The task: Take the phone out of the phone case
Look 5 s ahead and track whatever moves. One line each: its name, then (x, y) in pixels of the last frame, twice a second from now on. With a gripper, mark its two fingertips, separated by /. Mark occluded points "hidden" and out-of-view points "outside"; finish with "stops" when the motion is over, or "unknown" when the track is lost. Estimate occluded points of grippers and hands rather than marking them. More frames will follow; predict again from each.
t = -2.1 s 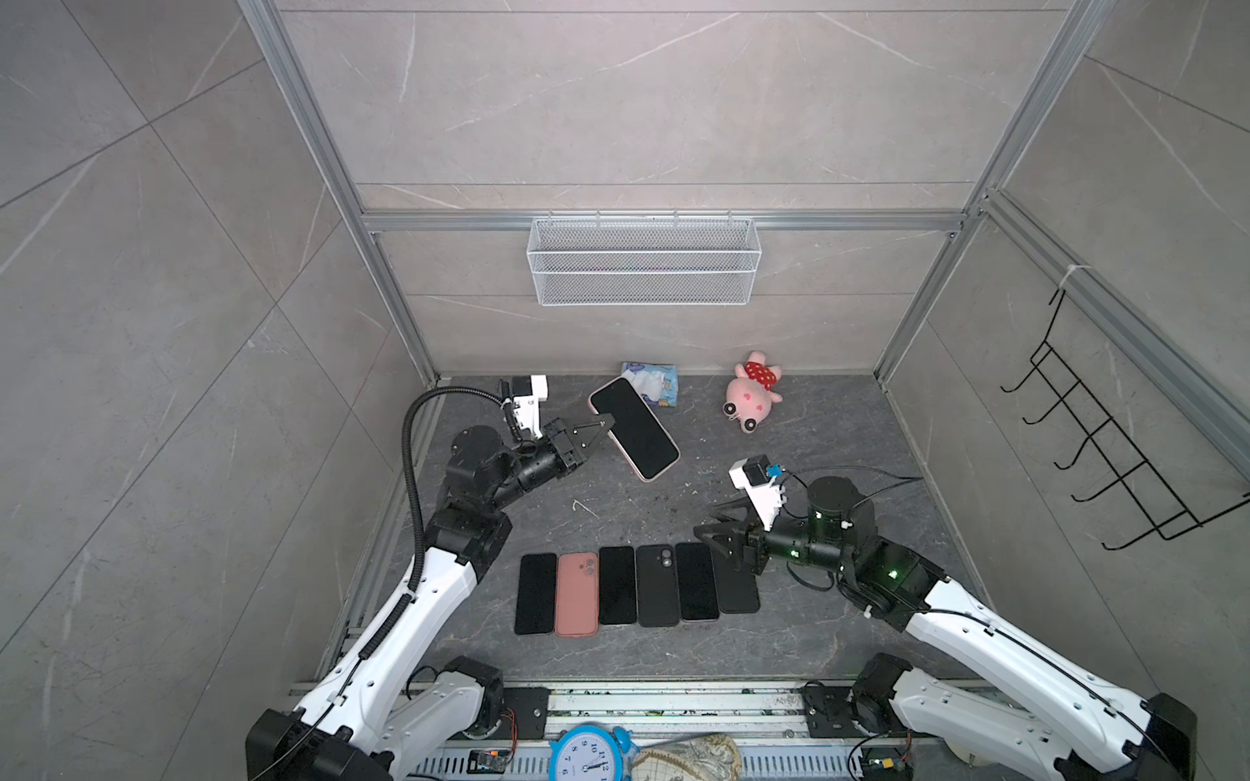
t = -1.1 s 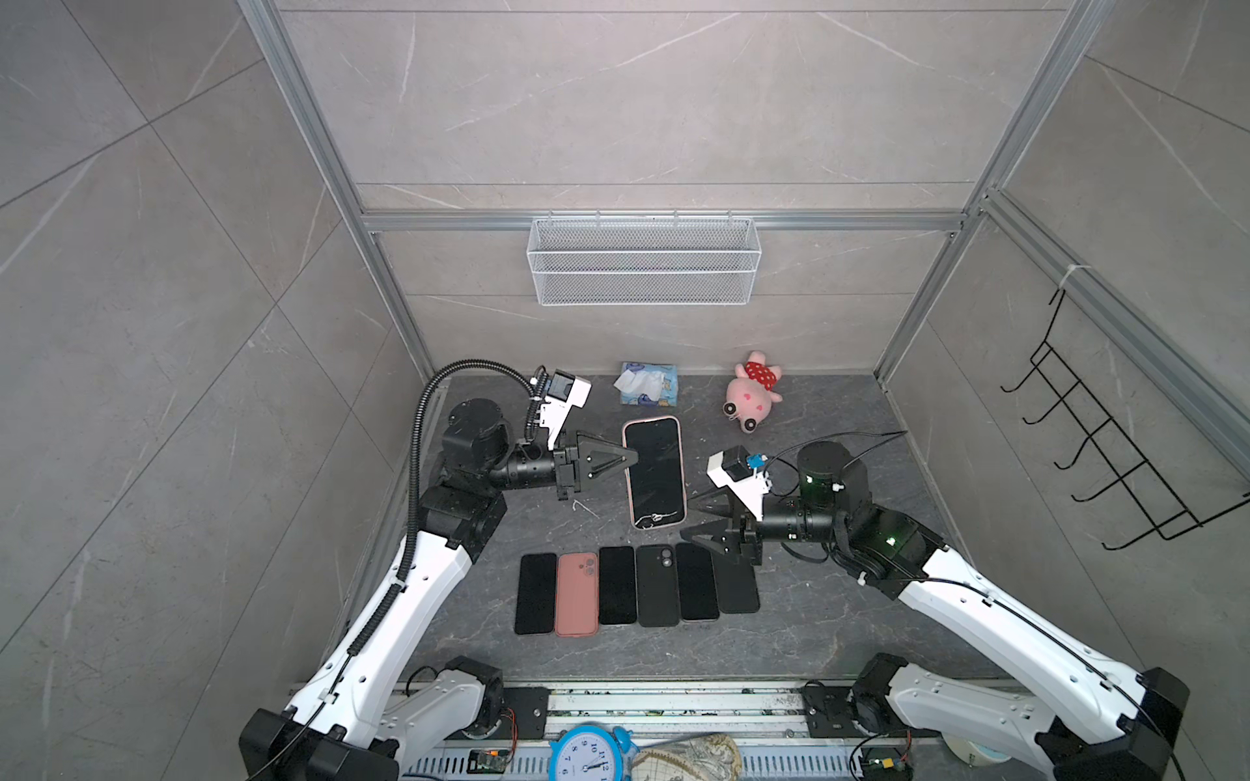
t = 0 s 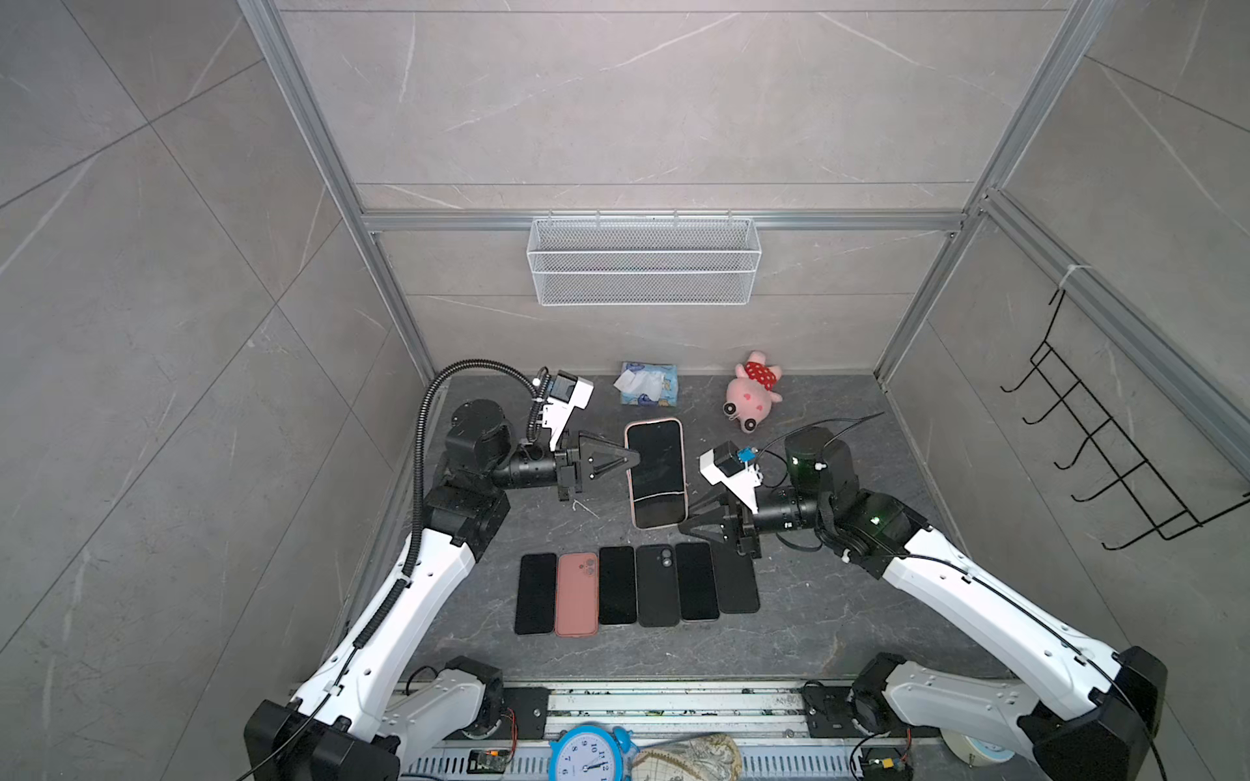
robot's left gripper: (637, 456)/(637, 458) (640, 457)/(640, 460) (643, 456)/(643, 459) (645, 457)/(645, 459) (658, 445)/(659, 446) (664, 440)/(665, 439) (655, 442)/(656, 441) stops
robot's right gripper: (679, 529)/(680, 517) (681, 530)/(681, 516) (681, 530)/(680, 524) (680, 531)/(679, 526) (680, 527)/(679, 522) (676, 520)/(676, 519) (694, 516)/(703, 500) (685, 498)/(692, 493) (681, 498)/(685, 494) (681, 506)/(685, 503) (685, 510)/(688, 506)

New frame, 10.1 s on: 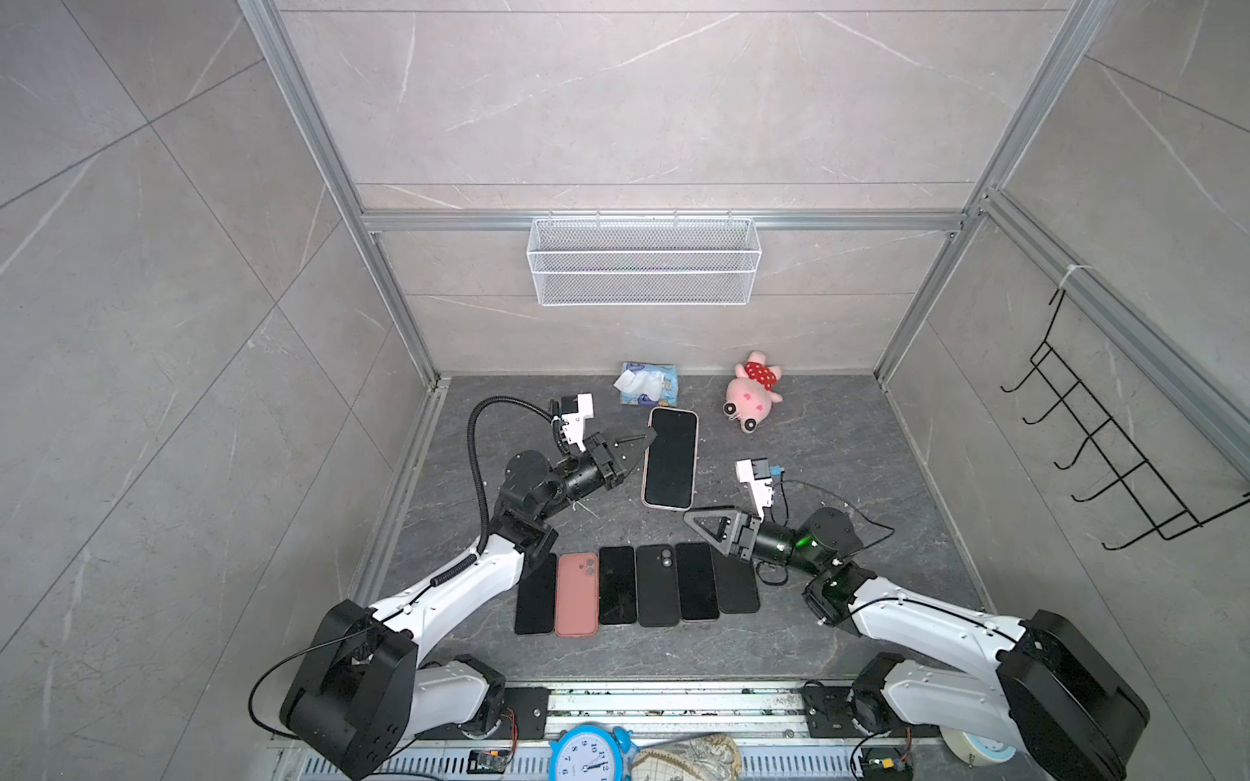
black smartphone: (670, 457) (670, 457) (669, 457) (669, 458) (674, 465) (677, 474) (687, 499) (693, 510) (695, 513) stops
pink phone case: (670, 459) (670, 459) (669, 458) (669, 458) (674, 467) (677, 476) (687, 503) (693, 515) (696, 518) (704, 524) (715, 531)
robot's left gripper: (655, 434)/(655, 432) (655, 434)/(655, 432) (654, 434)/(655, 433) (654, 433)/(654, 432) (659, 445)/(659, 443) (663, 452)/(664, 450) (667, 488)/(680, 476) (676, 504)/(706, 515) (676, 529)/(708, 555) (683, 526)/(699, 541) (692, 533)/(696, 536)
robot's right gripper: (684, 516)/(684, 513) (684, 515)/(684, 513) (682, 514)/(682, 511) (680, 512)/(679, 510) (681, 505)/(680, 504) (683, 504)/(683, 504) (696, 528)/(696, 529) (702, 534)/(703, 534) (701, 536)/(702, 537) (699, 538)/(700, 539) (705, 545)/(706, 546)

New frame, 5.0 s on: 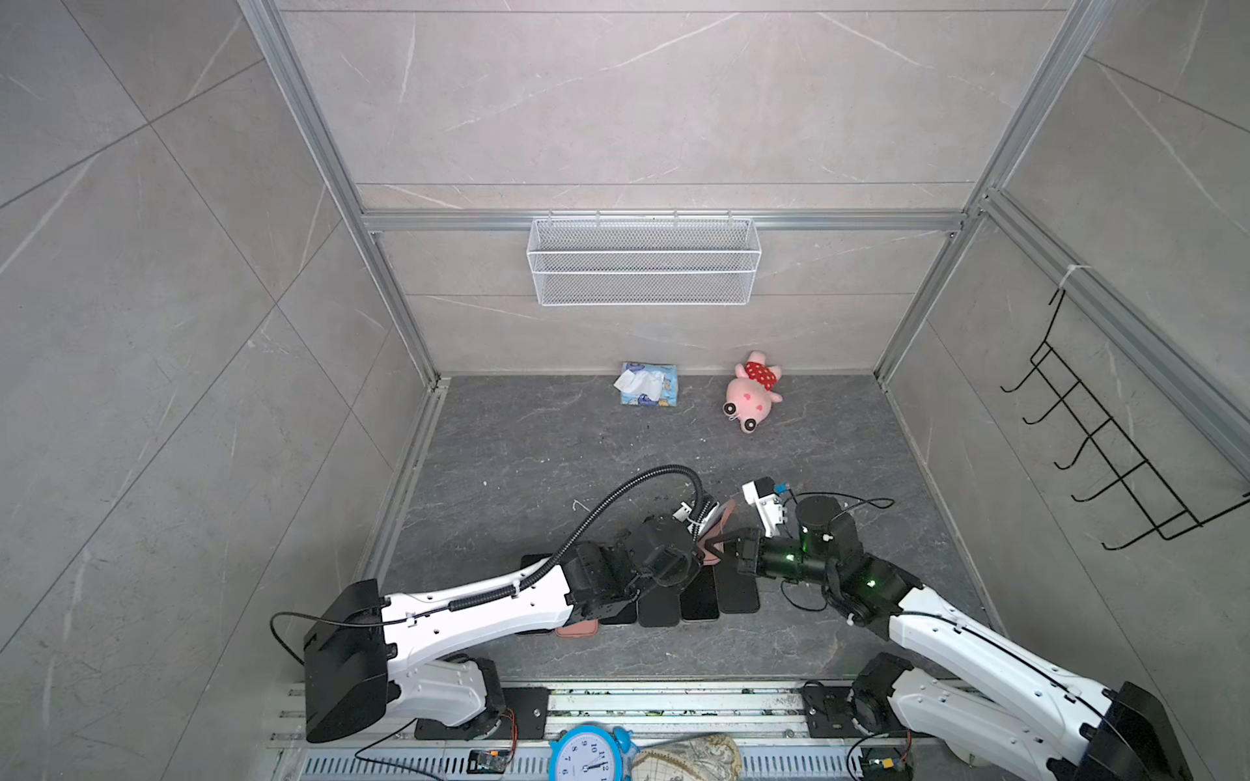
black smartphone: (697, 521) (701, 523) (705, 525) (765, 559) (790, 583) (787, 581) (781, 575) stops
pink phone case: (715, 531) (757, 531) (799, 531) (857, 492) (864, 487) (860, 490) (854, 493) (876, 479) (850, 527) hidden (820, 580)
robot's left gripper: (692, 533)/(696, 536) (682, 525)/(686, 529) (691, 538)/(694, 542) (773, 564)/(776, 569) (798, 594)/(800, 598) (792, 592)/(793, 596) (786, 584)/(796, 612) (762, 582)/(793, 633) (629, 562)/(679, 600) (562, 539)/(618, 559) (578, 538)/(631, 556)
robot's right gripper: (705, 545)/(706, 546) (740, 555)/(742, 555) (807, 557)/(809, 557) (868, 514)/(870, 515) (867, 519)/(869, 519) (863, 521)/(866, 522) (854, 526)/(857, 526) (875, 510)/(878, 511) (852, 547)/(855, 548) (829, 593)/(832, 594) (837, 604)/(840, 605)

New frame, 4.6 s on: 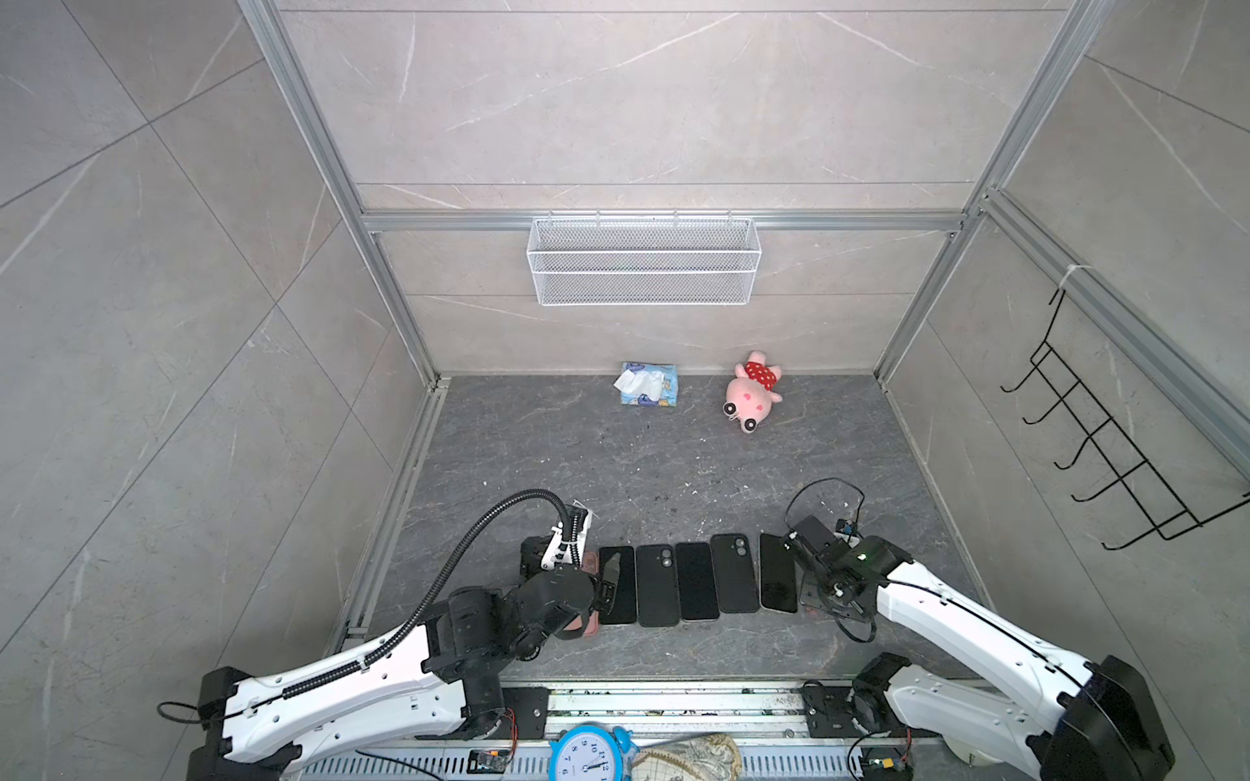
robot's left gripper: (562, 539)/(618, 559) (583, 538)/(635, 557) (590, 540)/(641, 560) (580, 541)/(631, 560) (569, 545)/(620, 563) (570, 546)/(621, 565) (571, 547)/(622, 565) (571, 548)/(622, 564) (569, 547)/(620, 563) (555, 537)/(607, 549) (455, 519)/(506, 504)
robot's right gripper: (829, 597)/(831, 598) (834, 600)/(841, 601) (816, 578)/(860, 591) (833, 563)/(850, 570) (815, 551)/(836, 557) (786, 547)/(813, 551) (755, 544)/(773, 545) (734, 574)/(742, 575) (737, 572)/(760, 575) (749, 525)/(791, 534) (772, 489)/(822, 492)

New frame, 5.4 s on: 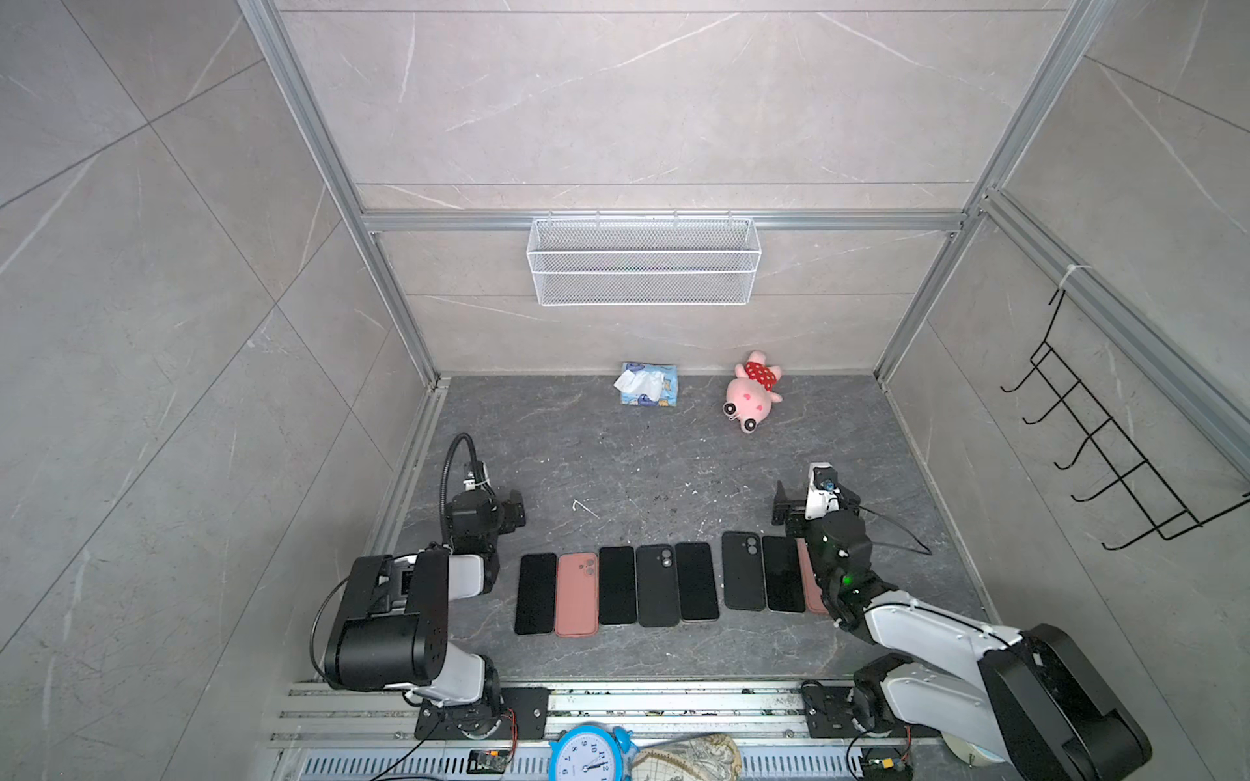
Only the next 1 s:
robot's right gripper: (780, 484)/(832, 482) (807, 471)/(856, 477) (801, 473)/(849, 479)

